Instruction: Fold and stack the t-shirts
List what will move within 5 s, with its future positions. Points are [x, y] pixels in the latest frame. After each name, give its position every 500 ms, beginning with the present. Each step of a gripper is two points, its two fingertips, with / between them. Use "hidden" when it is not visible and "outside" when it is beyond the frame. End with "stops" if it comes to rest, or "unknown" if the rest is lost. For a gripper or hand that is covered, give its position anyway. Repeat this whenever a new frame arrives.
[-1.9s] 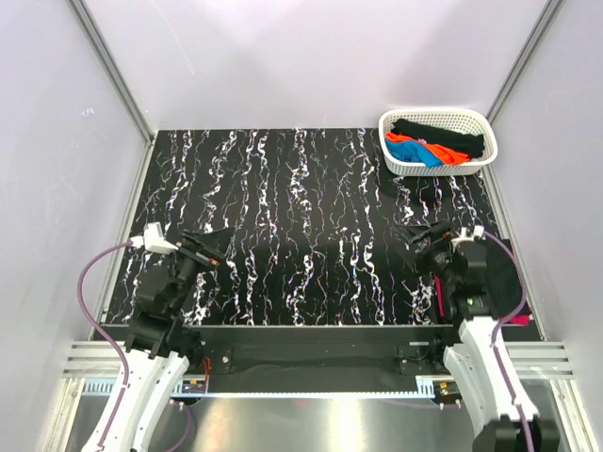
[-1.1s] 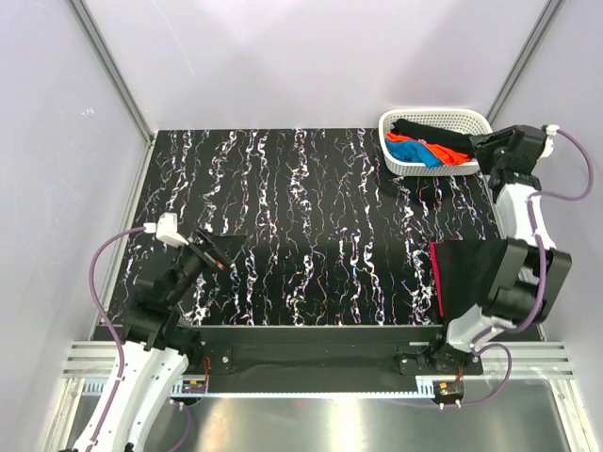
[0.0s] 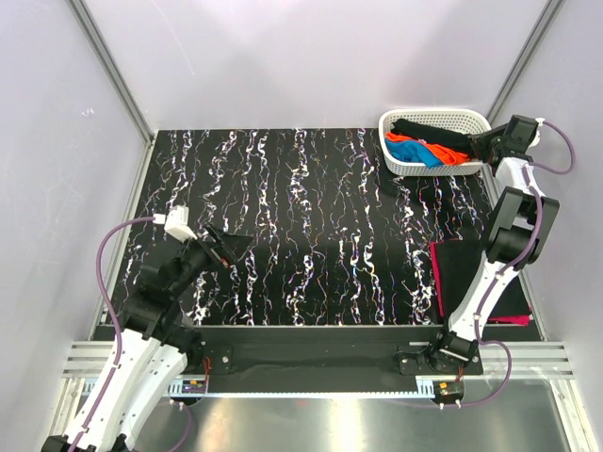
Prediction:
black t-shirt with blue star: [439, 137] [439, 137] [466, 109] [475, 100] [291, 298] [282, 330] [282, 330] [281, 325] [280, 293] [286, 219] [281, 240]
left gripper: [253, 237]/[238, 258] [253, 235]/[239, 256] [254, 233]/[242, 247] [258, 238]/[250, 248] [248, 247]/[245, 253] [246, 255]/[247, 261] [266, 256]/[265, 295] [256, 247]/[251, 250] [233, 211]/[230, 217] [168, 196]/[164, 202] [169, 215]/[161, 224]
right gripper: [467, 137]/[471, 153] [468, 138]/[470, 146] [516, 40]/[517, 47] outside [323, 101]/[332, 114] [346, 246]/[353, 257] [309, 275]/[301, 318] [301, 278]/[298, 313] [309, 283]/[312, 291] [365, 218]/[367, 227] [367, 201]/[378, 207]

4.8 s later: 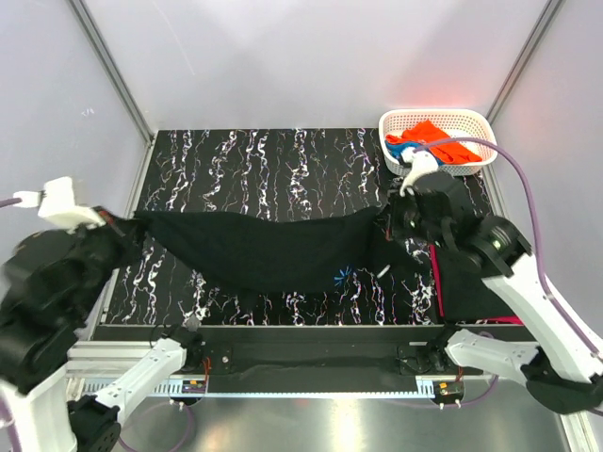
black t-shirt with blue star: [279, 250] [285, 222] [275, 223] [269, 224] [269, 225] [283, 231] [293, 237] [293, 237] [291, 240] [282, 249] [273, 259]
left gripper: [147, 219]/[143, 227] [214, 205]/[199, 217] [234, 227]/[204, 238] [251, 243]/[210, 252] [253, 244]/[213, 252] [256, 267]/[220, 274] [251, 286]/[218, 297] [242, 286]/[215, 299] [230, 292]/[217, 303] [213, 266]/[204, 275] [196, 237]/[190, 244]
right gripper: [379, 217]/[382, 225] [341, 168]/[369, 168] [334, 196]/[366, 200] [329, 217]/[363, 224] [337, 214]/[357, 218] [351, 213]/[359, 215] [358, 216]/[364, 218] [358, 217]/[364, 218] [355, 214]/[361, 217] [366, 218]/[379, 224] [377, 222]/[398, 232]

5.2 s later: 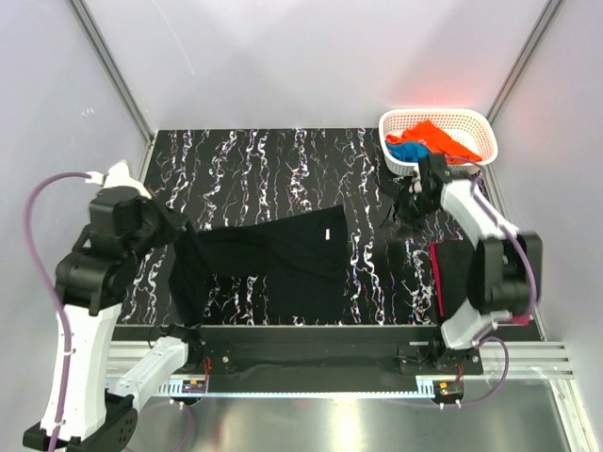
black t-shirt with blue star: [269, 264] [264, 266] [264, 266] [264, 266] [264, 267] [268, 268] [269, 268] [269, 268] [269, 266] [282, 219] [288, 198]
left gripper: [187, 223]/[184, 230] [199, 235]/[193, 243] [202, 243]/[196, 250] [200, 247]/[194, 254] [200, 247]/[194, 254] [199, 249]/[193, 256] [201, 250]/[195, 257] [202, 250]/[196, 257] [199, 250]/[193, 258] [150, 195]/[146, 202] [112, 161]/[108, 168]
right gripper: [383, 224]/[407, 235] [347, 308]/[370, 311] [337, 315]/[360, 320] [329, 313]/[351, 318] [338, 311]/[348, 315] [355, 312]/[363, 315] [353, 311]/[361, 314] [346, 307]/[354, 312] [353, 286]/[360, 290] [406, 158]/[411, 164] [447, 74]/[449, 82]

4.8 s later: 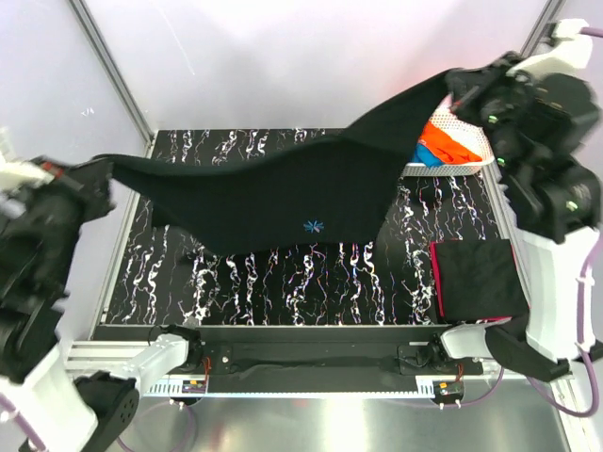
black t-shirt with blue star: [291, 187] [282, 221] [281, 221] [285, 196] [284, 225] [301, 234] [296, 246] [286, 232] [279, 220] [279, 225] [279, 229]
left gripper: [112, 161]/[108, 168] outside outside [3, 107]/[1, 115] outside [23, 88]/[17, 94] [148, 142]/[144, 147] [176, 159]/[172, 164] [172, 164]/[169, 169] [169, 173]/[165, 178] [171, 186]/[162, 192]
right gripper: [447, 74]/[449, 82] outside outside [532, 3]/[537, 9] outside outside [351, 74]/[355, 80] [347, 92]/[350, 98] [344, 114]/[347, 120] [346, 133]/[351, 140] [348, 153]/[357, 162]

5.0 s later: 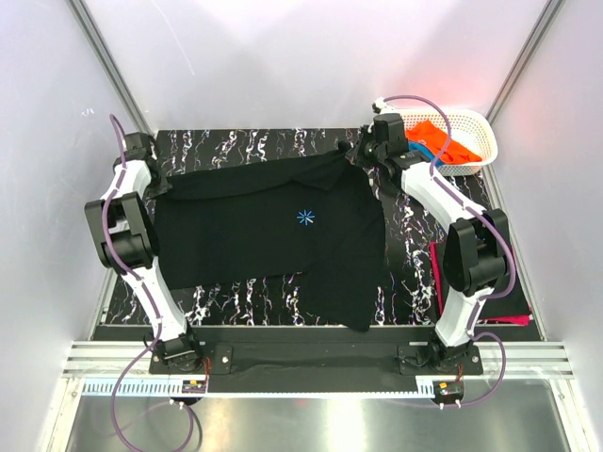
left gripper: [171, 186]/[161, 193] [170, 191]/[154, 200] [168, 193]/[149, 202] [164, 193]/[147, 204] [161, 179]/[146, 195] [169, 182]/[154, 192] [171, 183]/[155, 192] [183, 193]/[166, 200] [164, 202]/[150, 214] [167, 212]/[153, 223] [162, 206]/[149, 218]
right gripper: [348, 155]/[358, 164] [347, 163]/[361, 171] [346, 169]/[363, 177] [347, 175]/[366, 182] [348, 184]/[370, 189] [353, 191]/[375, 196] [347, 204]/[373, 208] [342, 153]/[364, 157] [344, 183]/[370, 188] [340, 200]/[362, 202] [339, 205]/[358, 209]

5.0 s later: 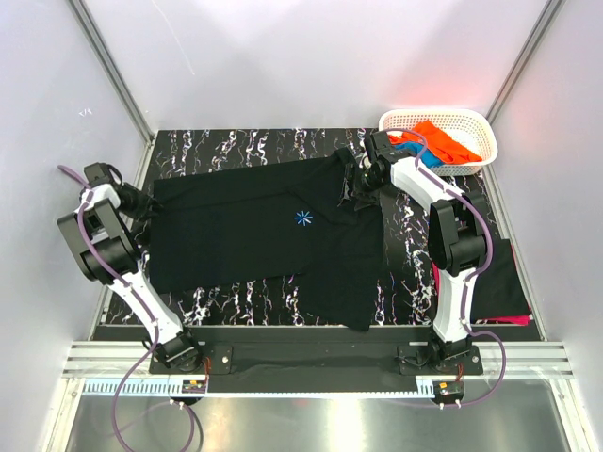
left gripper: [161, 205]/[149, 218] [160, 202]/[148, 217] [156, 201]/[145, 216] [153, 200]/[143, 216] [153, 202]/[143, 216] [155, 202]/[145, 216] [155, 201]/[144, 216] [152, 197]/[143, 212] [153, 195]/[145, 210] [154, 194]/[145, 211] [158, 197]/[146, 214]
right gripper: [339, 205]/[358, 209] [339, 205]/[358, 209] [339, 205]/[358, 209] [338, 205]/[357, 209] [338, 205]/[356, 209] [337, 213]/[353, 219] [336, 217]/[352, 223] stops

